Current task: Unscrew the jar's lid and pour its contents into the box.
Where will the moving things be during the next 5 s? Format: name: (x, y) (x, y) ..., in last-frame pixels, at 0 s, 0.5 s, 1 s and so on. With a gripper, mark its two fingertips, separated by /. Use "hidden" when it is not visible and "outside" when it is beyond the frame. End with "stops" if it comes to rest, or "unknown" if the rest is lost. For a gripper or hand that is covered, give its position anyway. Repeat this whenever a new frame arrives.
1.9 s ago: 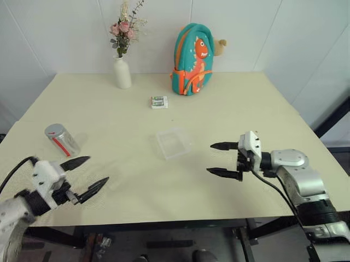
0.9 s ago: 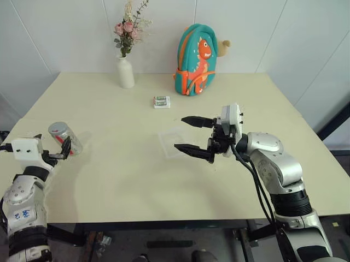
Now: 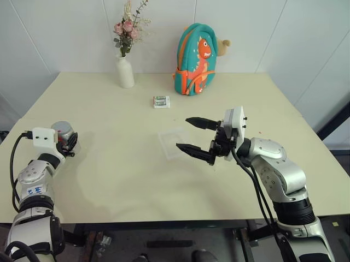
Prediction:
silver jar with red stripe: (67, 139) (110, 146) (155, 152) (164, 153) (165, 159) (161, 165) (154, 158) (159, 154) stops
gray lid with red mark: (61, 128) (107, 134) (153, 138) (163, 140) (165, 145) (160, 150) (153, 145) (158, 140) stops
left gripper: (54, 130)/(77, 132) (106, 136)/(123, 143) (155, 142)/(167, 154) (165, 143)/(175, 157) (168, 148)/(177, 164) (166, 153)/(173, 171) (158, 147)/(167, 163) (162, 144)/(172, 159) stops
right gripper: (185, 120)/(176, 145) (183, 123)/(172, 146) (167, 128)/(155, 147) (162, 130)/(150, 146) (158, 136)/(153, 152) (157, 139)/(161, 162) (158, 128)/(159, 154) (151, 126)/(148, 150) (156, 126)/(152, 149) (170, 124)/(166, 146) (163, 123)/(159, 145)

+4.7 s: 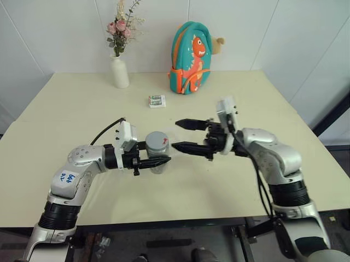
silver jar with red stripe: (158, 154) (161, 154) (161, 153) (160, 153) (162, 153) (163, 153) (163, 153) (164, 153) (164, 153) (156, 151) (150, 146)
gray lid with red mark: (157, 141) (160, 140) (160, 139) (159, 138) (161, 139) (162, 138) (162, 138) (163, 138) (163, 139) (202, 131) (229, 139)
left gripper: (162, 144)/(171, 158) (165, 144)/(174, 158) (165, 144)/(174, 157) (164, 143)/(174, 156) (166, 144)/(176, 157) (167, 143)/(177, 157) (167, 143)/(177, 157) (167, 143)/(177, 157) (167, 144)/(177, 158) (159, 141)/(170, 155) (153, 136)/(164, 148)
right gripper: (175, 123)/(171, 145) (154, 123)/(150, 146) (161, 122)/(156, 144) (180, 119)/(177, 140) (151, 127)/(150, 152) (155, 125)/(152, 148) (161, 125)/(159, 147) (157, 127)/(155, 147) (153, 129)/(152, 146) (198, 123)/(191, 134) (229, 133)/(218, 140)

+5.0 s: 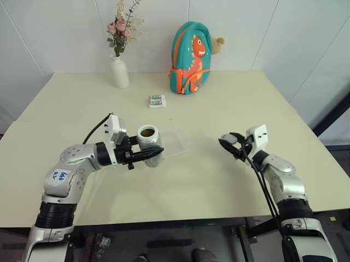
silver jar with red stripe: (150, 146) (150, 140) (144, 114) (151, 104) (170, 101) (174, 102) (127, 105) (96, 120) (93, 132) stops
gray lid with red mark: (229, 139) (227, 151) (227, 152) (231, 152) (236, 154) (236, 154) (233, 152) (231, 152) stops
small brown pellet: hidden hidden hidden hidden (179, 126) (174, 145) (173, 139) stops
small brown pellet: hidden hidden hidden hidden (179, 123) (184, 137) (183, 138) stops
left gripper: (153, 136)/(164, 148) (152, 132)/(164, 142) (146, 107)/(156, 117) (147, 95)/(159, 109) (173, 97)/(182, 101) (179, 99)/(187, 102) (123, 98)/(137, 105) (87, 113)/(105, 115) (83, 126)/(104, 129) (78, 133)/(100, 141) (74, 148)/(95, 160)
right gripper: (229, 133)/(218, 140) (233, 140)/(218, 148) (216, 122)/(205, 140) (216, 127)/(203, 144) (216, 124)/(203, 140) (215, 125)/(201, 139) (213, 129)/(200, 143) (212, 130)/(199, 146) (210, 130)/(197, 148) (210, 130)/(199, 148) (212, 127)/(203, 148)

